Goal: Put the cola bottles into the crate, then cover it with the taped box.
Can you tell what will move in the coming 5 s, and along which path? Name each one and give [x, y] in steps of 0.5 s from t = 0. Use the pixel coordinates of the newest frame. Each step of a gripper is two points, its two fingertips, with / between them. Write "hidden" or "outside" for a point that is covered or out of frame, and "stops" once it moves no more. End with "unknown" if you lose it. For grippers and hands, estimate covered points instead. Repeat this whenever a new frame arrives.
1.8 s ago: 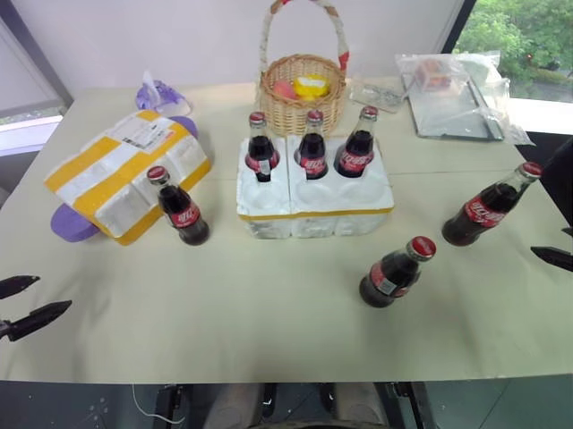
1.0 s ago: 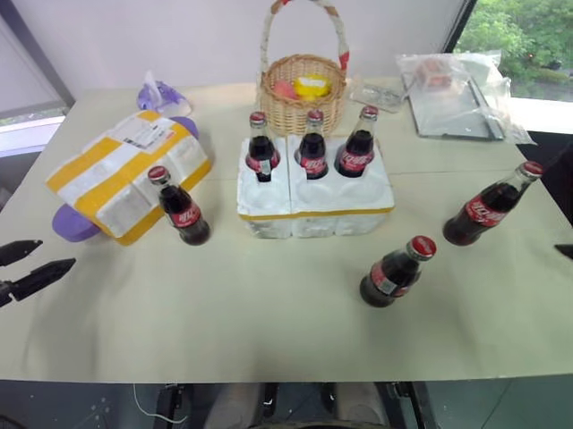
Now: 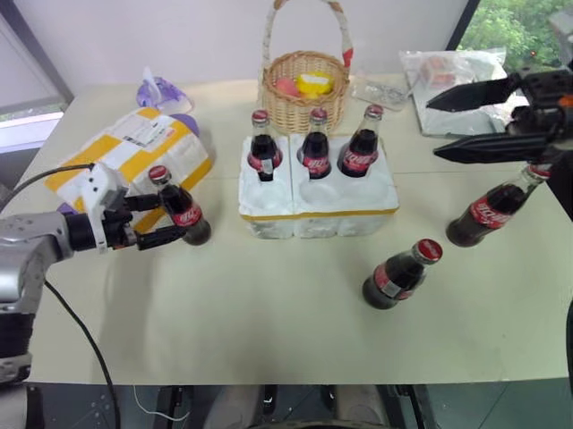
glass cola bottle: [182, 209] [182, 209] [179, 192] [229, 139] [252, 148] [264, 166] [266, 176] stops
left gripper: [165, 198]/[188, 231] [184, 198]/[209, 221] [184, 181]/[209, 205] [238, 136]/[261, 160] [257, 144]/[277, 170] [269, 162]/[284, 190] [239, 150]/[249, 184] [212, 178]/[204, 227] [238, 209]/[222, 256] [245, 211]/[230, 258] [248, 208]/[235, 255]
right gripper: [425, 105]/[432, 151] [401, 121]/[408, 166] [400, 130]/[404, 174] [402, 147]/[399, 191] [395, 156]/[390, 198] [388, 156]/[381, 196] [404, 131]/[393, 174] [483, 94]/[464, 138] [502, 228]/[479, 260] [442, 256]/[420, 289] [409, 258]/[384, 286]

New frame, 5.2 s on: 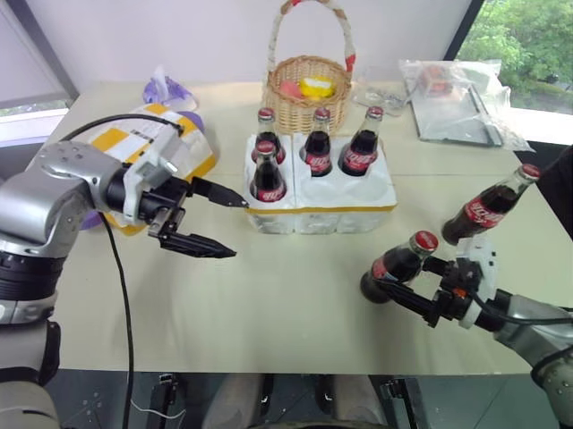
glass cola bottle: [395, 273] [407, 223] [343, 146] [328, 164] [319, 174] stops
glass cola bottle: [487, 208] [487, 208] [487, 208] [487, 208] [487, 208] [485, 207] [480, 204] [485, 206] [471, 176] [408, 152] [366, 167]
left gripper: [249, 206]/[237, 254] [248, 201]/[238, 249] [245, 197]/[239, 245] [248, 194]/[244, 244] [254, 190]/[251, 239] [262, 185]/[258, 233] [268, 187]/[263, 234] [264, 185]/[261, 233] [264, 183]/[261, 231] [256, 177]/[257, 225] [251, 176]/[254, 223]
right gripper: [400, 256]/[373, 280] [402, 211]/[376, 235] [337, 140]/[313, 161] [323, 159]/[302, 187] [359, 185]/[336, 212] [456, 213]/[425, 229] [488, 206]/[454, 212] [486, 194]/[458, 202] [470, 158]/[447, 170] [406, 134]/[384, 151] [362, 161]/[342, 185]

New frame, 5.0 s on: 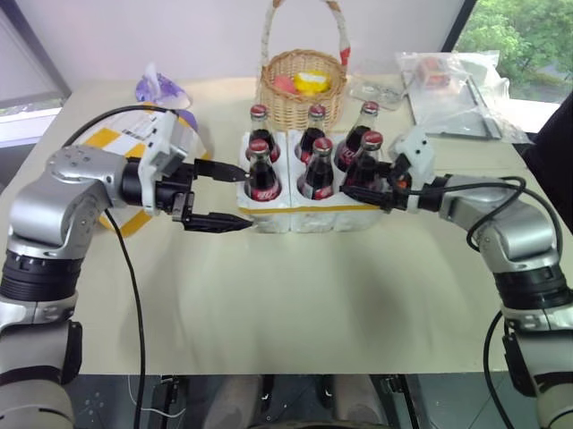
white foam box with yellow tape: [128, 173] [128, 173] [128, 173] [128, 173] [131, 170] [140, 141] [145, 65] [233, 55] [322, 103] [323, 139] [322, 146]
left gripper: [251, 176]/[253, 223] [217, 181]/[227, 225] [62, 205]/[105, 241] [73, 203]/[91, 233] [92, 195]/[102, 221] [90, 176]/[96, 195] [79, 103]/[87, 124] [141, 70]/[146, 93] [212, 82]/[214, 107] [215, 105]/[220, 150] [139, 160]/[164, 192]
right gripper: [360, 164]/[339, 188] [381, 160]/[363, 192] [430, 141]/[422, 179] [418, 128]/[410, 166] [420, 124]/[407, 161] [431, 125]/[416, 160] [447, 144]/[433, 179] [455, 157]/[440, 191] [456, 162]/[439, 195] [445, 148]/[427, 180] [434, 158]/[418, 192]

